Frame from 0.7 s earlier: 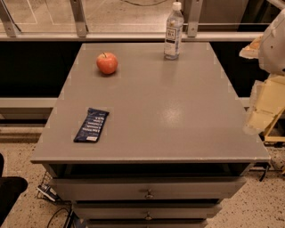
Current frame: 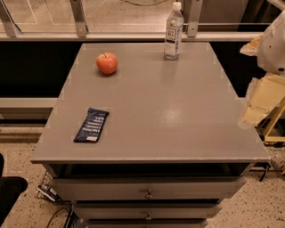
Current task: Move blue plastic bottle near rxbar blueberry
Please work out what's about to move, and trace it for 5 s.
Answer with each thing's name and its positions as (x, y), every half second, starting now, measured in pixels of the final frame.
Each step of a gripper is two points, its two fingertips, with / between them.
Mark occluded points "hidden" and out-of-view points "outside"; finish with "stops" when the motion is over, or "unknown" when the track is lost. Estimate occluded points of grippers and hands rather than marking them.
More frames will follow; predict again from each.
clear plastic water bottle: (174, 33) (174, 33) (174, 33) (174, 33) (174, 33) (174, 33) (174, 33) (174, 33) (172, 33) (169, 33) (167, 33)
robot gripper: (243, 124)/(241, 51) (225, 100)/(244, 45) (212, 77)/(242, 32) (202, 54)/(239, 16) (191, 46)/(228, 14) (179, 45)/(211, 20) (168, 43)/(197, 21) (164, 42)/(192, 23) (160, 41)/(184, 26) (159, 38)/(176, 28) (159, 37)/(171, 29)

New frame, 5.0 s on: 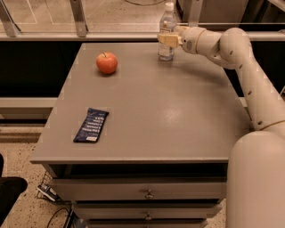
clear plastic water bottle: (167, 33) (168, 33) (169, 32) (183, 18) (192, 10) (181, 33) (163, 61) (150, 78) (142, 85) (136, 90) (134, 90)
robot gripper: (159, 37)/(171, 29) (159, 37)/(172, 28) (159, 36)/(173, 28) (172, 24)/(189, 14) (179, 13)/(200, 1) (166, 41)/(189, 26) (150, 70)/(171, 54) (138, 87)/(157, 69) (130, 94)/(149, 75) (125, 99)/(144, 79) (124, 99)/(142, 80)

